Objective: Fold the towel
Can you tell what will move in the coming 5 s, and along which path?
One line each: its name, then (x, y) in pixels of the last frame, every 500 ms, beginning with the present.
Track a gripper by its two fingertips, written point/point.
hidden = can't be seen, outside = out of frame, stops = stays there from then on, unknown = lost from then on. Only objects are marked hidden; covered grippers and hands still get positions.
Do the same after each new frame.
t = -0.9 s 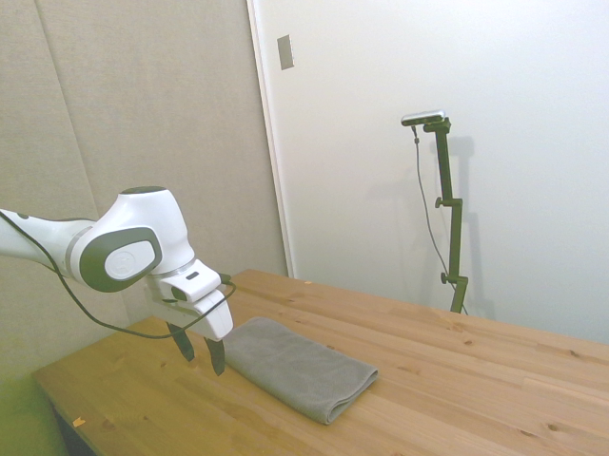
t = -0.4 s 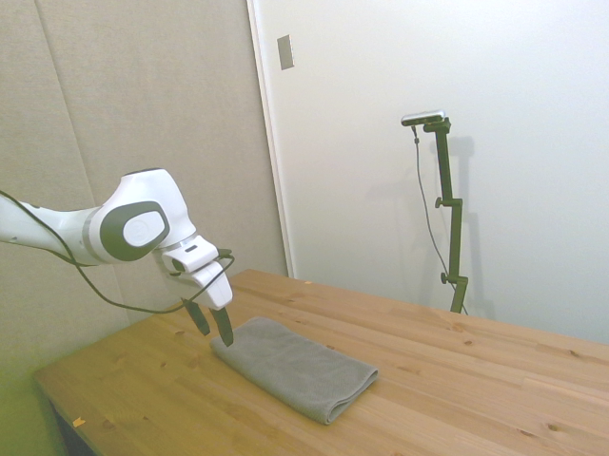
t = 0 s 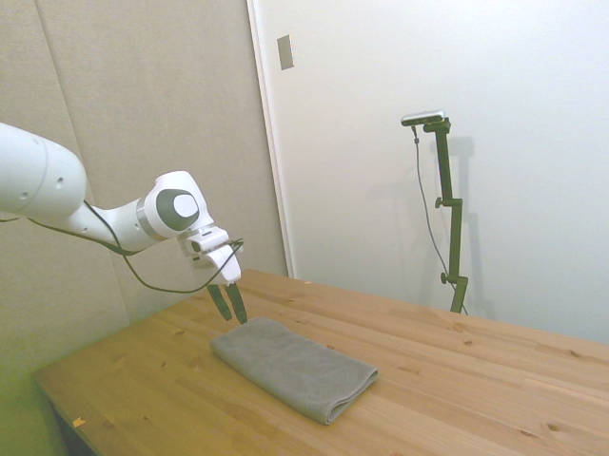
gray towel: (294, 367) (294, 367) (294, 367) (294, 367) (294, 366) (292, 364) (287, 358) (286, 353) (294, 353) (304, 361) (309, 364)
gripper: (244, 320)/(230, 317) (235, 311)/(224, 313) (236, 324)/(226, 330) (247, 328)/(239, 339) (250, 335)/(244, 342) (250, 335)/(246, 339) (244, 316)/(244, 316) (248, 305)/(248, 306) (276, 311)/(275, 311) (305, 337)/(304, 337) (312, 338)/(312, 338)

